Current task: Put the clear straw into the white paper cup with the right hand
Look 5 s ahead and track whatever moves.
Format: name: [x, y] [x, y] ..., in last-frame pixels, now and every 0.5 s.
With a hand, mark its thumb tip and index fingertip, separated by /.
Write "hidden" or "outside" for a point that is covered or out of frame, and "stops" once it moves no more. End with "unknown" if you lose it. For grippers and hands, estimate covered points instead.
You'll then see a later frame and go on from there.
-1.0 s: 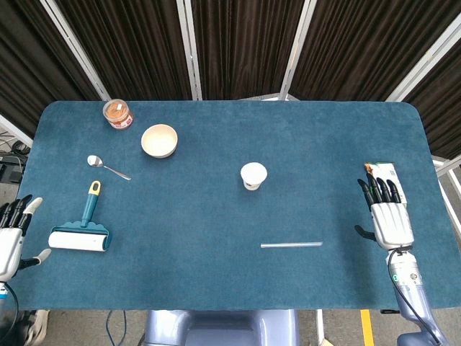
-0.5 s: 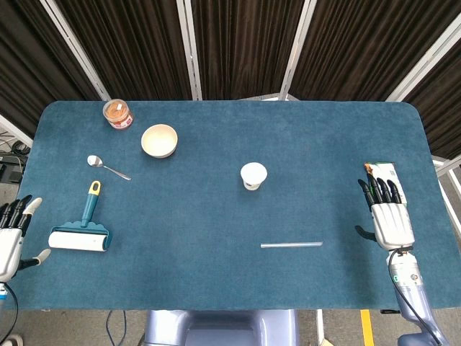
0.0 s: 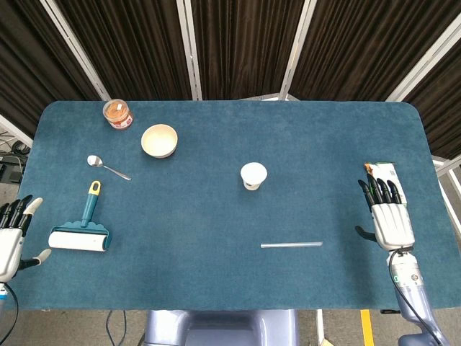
clear straw: [291, 245] [291, 245] [291, 245] [291, 245] [291, 245] [291, 245] [292, 244] [289, 240] [282, 218] [274, 159] [257, 150]
right hand: [356, 227]/[359, 181] [352, 226]/[354, 180] [325, 244]/[323, 217] [299, 251]/[297, 234] [285, 250]/[282, 239] [284, 249]/[282, 240] [287, 247]/[285, 240] [284, 244]/[283, 237] [275, 221]/[276, 214] [272, 161]/[275, 155] [254, 151]/[257, 146]

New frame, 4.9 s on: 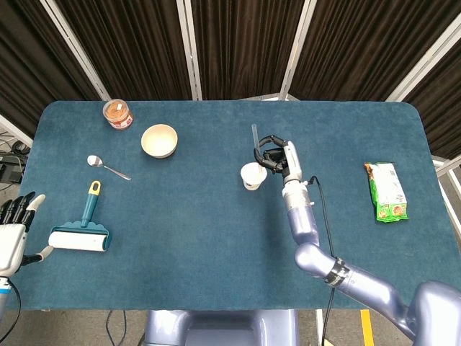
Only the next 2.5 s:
clear straw: [258, 149] [251, 154] [248, 161] [244, 167] [241, 172] [241, 172]
right hand: [256, 151]/[259, 145] [249, 154]/[252, 149] [245, 163]/[249, 158] [244, 163]/[249, 155] [258, 167]/[262, 152] [279, 174]/[282, 150]

